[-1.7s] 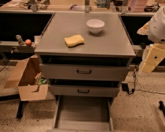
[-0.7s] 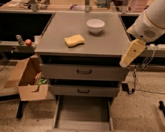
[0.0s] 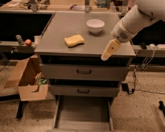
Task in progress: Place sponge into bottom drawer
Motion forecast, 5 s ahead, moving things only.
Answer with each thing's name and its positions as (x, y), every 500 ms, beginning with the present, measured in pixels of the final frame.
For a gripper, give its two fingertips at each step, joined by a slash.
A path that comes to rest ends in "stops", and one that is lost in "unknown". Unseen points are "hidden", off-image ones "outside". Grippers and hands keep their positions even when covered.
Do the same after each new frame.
yellow sponge: (74, 41) (74, 41) (74, 41) (74, 41) (74, 41) (74, 41) (74, 41) (74, 41) (72, 40) (71, 43) (70, 47)
robot gripper: (104, 59)/(104, 52) (100, 56)/(100, 49) (93, 51)/(94, 45) (91, 50)/(92, 44) (87, 49)/(87, 43) (82, 49)/(82, 42) (77, 49)/(77, 42) (75, 47)/(74, 40) (73, 45)/(72, 39) (73, 48)/(71, 41) (74, 53)/(71, 45)

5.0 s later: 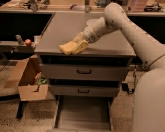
yellow sponge: (70, 47) (71, 50) (72, 56) (75, 64) (77, 72) (83, 81) (87, 87) (89, 90) (91, 93) (93, 96) (95, 100)
robot gripper: (74, 53)/(71, 45) (75, 55)/(71, 47) (76, 62)/(73, 53) (79, 70)/(75, 61) (81, 78)/(77, 68) (86, 87)/(83, 77) (89, 93)/(87, 82) (90, 96)/(89, 85) (92, 99)/(91, 88) (93, 102)/(92, 92) (95, 106)/(94, 96)

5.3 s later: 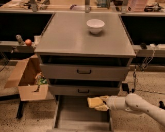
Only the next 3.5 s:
yellow sponge: (96, 102) (96, 104) (97, 108) (98, 111) (97, 114) (96, 117) (94, 118) (94, 118)
robot gripper: (96, 108)/(96, 98) (96, 110)/(95, 101) (97, 113)/(96, 104) (98, 116)/(98, 108) (97, 119)/(97, 111) (96, 121)/(95, 114) (96, 122)/(94, 115) (96, 122)/(94, 115)

